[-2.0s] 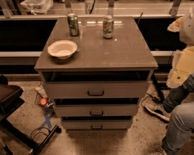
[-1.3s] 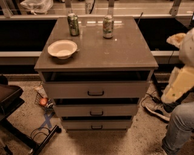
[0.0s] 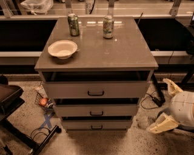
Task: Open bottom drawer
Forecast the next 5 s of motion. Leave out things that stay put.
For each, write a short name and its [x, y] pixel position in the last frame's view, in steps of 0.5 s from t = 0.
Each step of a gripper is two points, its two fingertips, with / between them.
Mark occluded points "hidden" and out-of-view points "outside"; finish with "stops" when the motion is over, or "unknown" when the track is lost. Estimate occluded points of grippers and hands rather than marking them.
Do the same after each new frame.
robot gripper with yellow fingers: [163, 80]/[148, 130] [158, 84]/[144, 132] [142, 96]/[131, 137] [137, 101]/[126, 138] [132, 106]/[120, 140] [125, 111]/[115, 142] [117, 115]/[107, 144] [116, 115]/[106, 144] [113, 116]/[105, 145] [114, 119]/[106, 146] [113, 121]/[106, 147]

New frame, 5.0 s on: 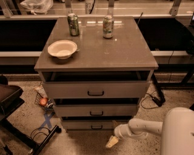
grey drawer with black handle: [97, 123] [97, 123] [97, 123] [97, 123] [97, 123] [96, 124] [96, 127] [96, 130] stops
robot gripper with yellow fingers: [113, 121]/[106, 147] [114, 119]/[107, 145] [115, 118]/[109, 143] [115, 117]/[109, 140] [113, 117]/[108, 139] [112, 119]/[107, 135] [108, 125]/[107, 130] [108, 132]/[108, 137] [110, 132]/[110, 135] [113, 134]/[112, 137] [115, 142]/[114, 146]

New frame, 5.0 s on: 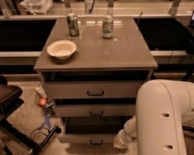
grey drawer with black handle: [96, 131] [96, 131] [96, 131] [96, 131] [96, 131] [96, 131] [96, 131] [96, 133] [96, 136] stops
robot gripper with yellow fingers: [115, 142]/[114, 146] [114, 140]/[114, 148] [115, 133]/[114, 154] [116, 129]/[114, 154] [115, 128]/[113, 154] [114, 130]/[111, 154] [112, 131]/[109, 154] [111, 136]/[109, 154] [111, 141]/[110, 152] [111, 143]/[110, 152] [111, 140]/[110, 153]

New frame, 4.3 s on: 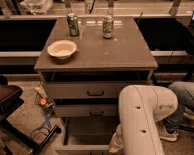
robot gripper with yellow fingers: [110, 145]/[110, 151] [111, 141]/[110, 153] [112, 137]/[110, 154] [112, 134]/[111, 154] [113, 134]/[110, 154] [115, 136]/[114, 144] [119, 137]/[118, 140] [119, 137]/[118, 140] [116, 138]/[115, 140] [112, 138]/[111, 141] [111, 140]/[111, 144]

